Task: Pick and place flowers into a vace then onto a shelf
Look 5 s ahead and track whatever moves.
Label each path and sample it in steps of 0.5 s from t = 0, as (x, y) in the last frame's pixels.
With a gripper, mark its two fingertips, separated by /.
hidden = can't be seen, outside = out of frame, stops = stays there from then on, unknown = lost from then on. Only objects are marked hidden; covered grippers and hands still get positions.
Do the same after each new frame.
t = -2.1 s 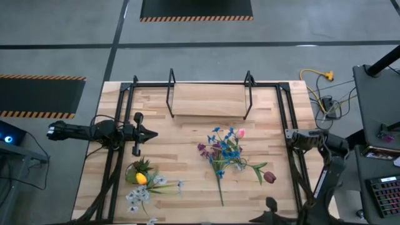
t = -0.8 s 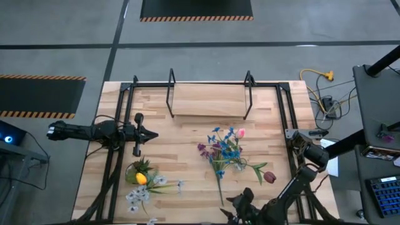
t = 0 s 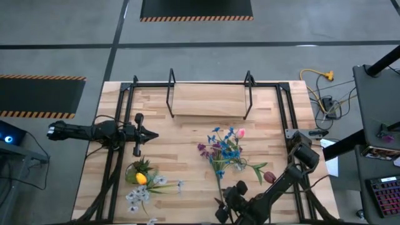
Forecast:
purple flower bunch: (214, 162) (214, 162) (214, 162) (214, 162) (212, 167) (209, 174) (207, 179) stops
dark red tulip: (262, 173) (261, 172) (259, 171) (257, 166) stops
robot's right gripper: (215, 197)/(221, 190) (214, 191)/(221, 183) (213, 187)/(219, 180) (212, 182)/(219, 176) (214, 183)/(221, 178) (220, 186)/(221, 185) (227, 197)/(227, 197) (226, 201)/(228, 197) (222, 198)/(226, 190) (219, 192)/(222, 184) (219, 191)/(221, 185)

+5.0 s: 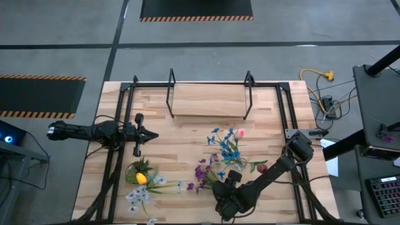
purple flower bunch: (207, 179) (203, 184) (200, 190) (200, 199) hidden hidden (249, 190) (286, 149) (274, 129) (265, 133) (253, 139)
dark red tulip: (256, 166) (256, 167) (257, 171) (258, 174) stops
robot's right gripper: (219, 191)/(221, 185) (221, 190)/(221, 189) (217, 194)/(217, 194) (220, 201)/(220, 201) (218, 214)/(218, 214) outside (246, 193)/(246, 193) (269, 145)/(269, 145) (265, 130)/(265, 130) (254, 140)/(253, 140) (247, 146)/(247, 145)

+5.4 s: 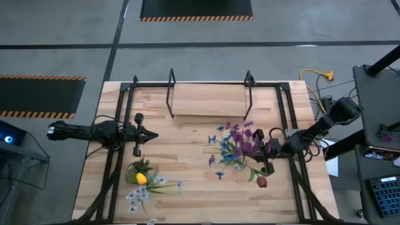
purple flower bunch: (244, 144) (238, 153) (236, 156) (241, 162) (249, 163) stops
blue flower bunch: (227, 151) (227, 150) (228, 148) (228, 148) (229, 148) (229, 148) (231, 146) (233, 144) stops
pink tulip: (238, 141) (239, 141) (244, 141) (244, 140) (244, 140) (244, 140) (247, 140) (251, 140) (254, 141) stops
dark red tulip: (257, 176) (256, 176) (251, 177) (251, 178) (252, 178) (251, 181) (247, 180) (243, 178) (239, 177) stops
robot's right gripper: (243, 152)/(243, 152) (240, 159)/(240, 159) (239, 161)/(239, 161) (240, 165)/(238, 156) (247, 165)/(245, 156) (248, 168)/(244, 156) (245, 173)/(241, 159) (248, 169)/(245, 155) (251, 166)/(250, 152) (257, 169)/(256, 155) (255, 169)/(256, 156)

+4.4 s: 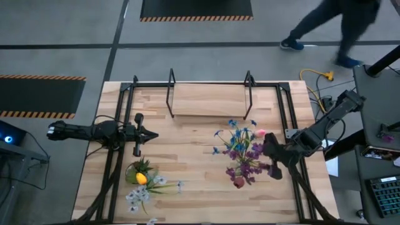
robot's right gripper: (256, 167)/(255, 154) (256, 167)/(257, 155) (251, 166)/(253, 154) (254, 179)/(254, 166) (263, 186)/(262, 171) (263, 187)/(263, 172) (255, 183)/(258, 169) (248, 178)/(253, 165) (242, 169)/(248, 158) (240, 166)/(247, 154) (241, 164)/(245, 157)

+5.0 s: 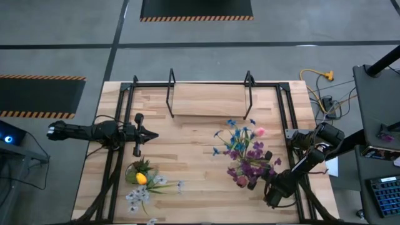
purple flower bunch: (250, 161) (242, 157) (226, 149) (210, 141) (207, 139) stops
blue flower bunch: (235, 142) (228, 139) (219, 137) (209, 135) (208, 134) stops
pink tulip: (254, 139) (242, 134) (229, 132) (216, 130) (214, 130) (214, 130) (214, 130) (213, 130) (211, 130) (209, 131) (208, 131)
dark red tulip: (242, 176) (233, 168) (215, 157) (198, 145) (195, 145) stops
robot's right gripper: (241, 164)/(245, 157) (242, 162)/(244, 159) (242, 162)/(244, 159) (243, 161)/(244, 160) (238, 162)/(242, 156) (229, 156)/(235, 145) (226, 159)/(229, 148) (228, 159)/(231, 149) (228, 155)/(230, 150) stops

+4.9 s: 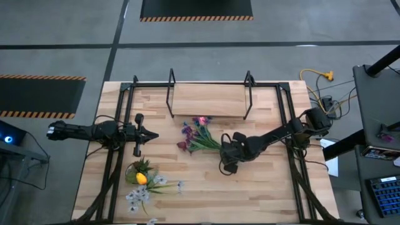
purple flower bunch: (205, 140) (205, 140) (205, 140) (205, 140) (204, 140) (201, 140) (199, 140) (197, 139) (198, 131) (199, 123) (200, 115)
clear glass vase: hidden hidden (236, 156) (236, 156) (235, 156) (234, 155) (233, 155) (232, 155) (231, 150) (231, 144) (230, 139)
blue flower bunch: (204, 134) (204, 134) (204, 134) (204, 134) (203, 134) (200, 135) (197, 135) (194, 136) (195, 125) (196, 115) (197, 104)
pink tulip: (208, 131) (208, 131) (208, 131) (208, 131) (207, 131) (205, 131) (202, 131) (200, 131) (203, 121) (206, 112) (209, 102)
dark red tulip: (193, 146) (193, 146) (193, 146) (193, 146) (191, 146) (190, 146) (189, 147) (188, 147) (186, 140) (185, 133) (184, 126)
robot's right gripper: (227, 155)/(229, 150) (227, 155)/(228, 150) (226, 155)/(228, 151) (227, 156)/(229, 151) (225, 156)/(227, 151) (221, 156)/(223, 151) (220, 156)/(222, 151) (221, 155)/(222, 150) (221, 150)/(223, 145) (225, 145)/(227, 139) (223, 138)/(225, 132)

